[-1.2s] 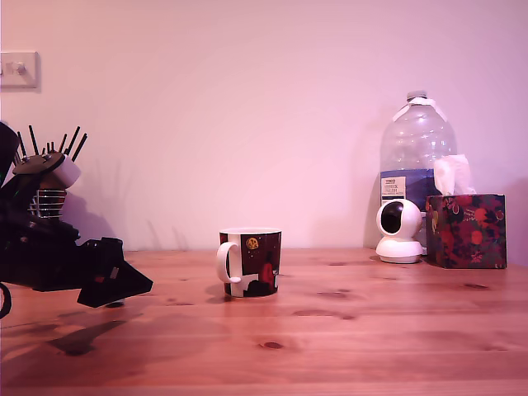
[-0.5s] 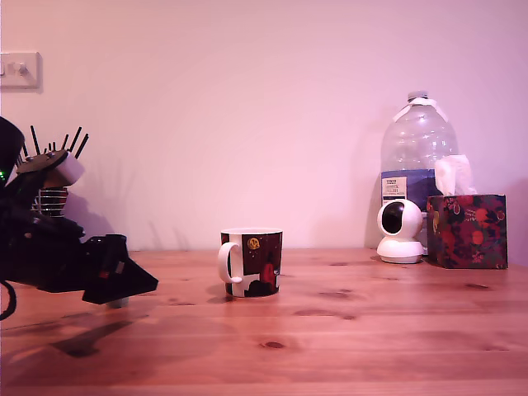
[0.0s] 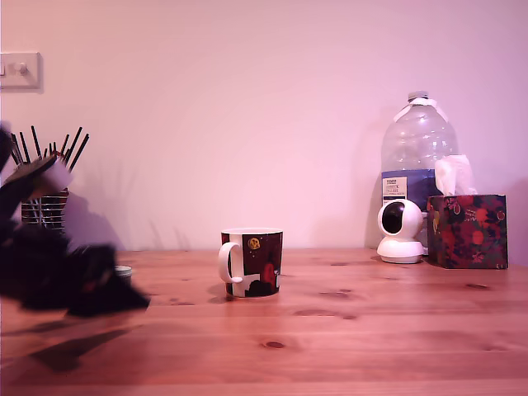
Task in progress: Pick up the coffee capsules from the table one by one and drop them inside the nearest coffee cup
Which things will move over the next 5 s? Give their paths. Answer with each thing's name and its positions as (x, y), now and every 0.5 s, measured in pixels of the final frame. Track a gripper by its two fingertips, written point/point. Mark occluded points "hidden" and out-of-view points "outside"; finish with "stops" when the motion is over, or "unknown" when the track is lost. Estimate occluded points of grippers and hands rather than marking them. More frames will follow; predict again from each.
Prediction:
small white coffee capsule: (116, 286) (116, 286) (116, 286) (116, 286) (116, 286) (116, 286) (116, 286) (116, 286) (120, 271) (133, 228) (157, 191)
gripper: (121, 307)/(150, 307) (76, 291)/(106, 290) (51, 295)/(83, 294) (54, 285)/(86, 284) (70, 283)/(102, 282) (87, 293)/(117, 293) (103, 293)/(132, 293) (116, 300)/(133, 300) (124, 302)/(137, 301) (132, 247)/(144, 244) (164, 203)/(176, 198)

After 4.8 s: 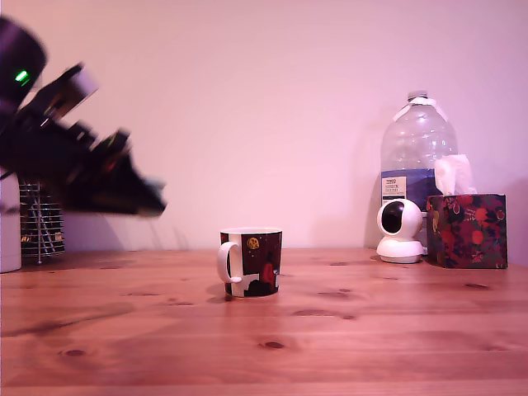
small white coffee capsule: (149, 197) (167, 182) (186, 167) (204, 152) (232, 187) (254, 216) (251, 218) hidden hidden hidden hidden
gripper: (149, 219)/(161, 215) (180, 178)/(192, 173) (183, 173)/(196, 168) (205, 165)/(217, 161) (245, 196)/(257, 193) (252, 230)/(265, 228) (251, 233)/(264, 230) (245, 237)/(266, 233) (244, 238)/(265, 234) (252, 176)/(253, 176) (158, 174)/(159, 174)

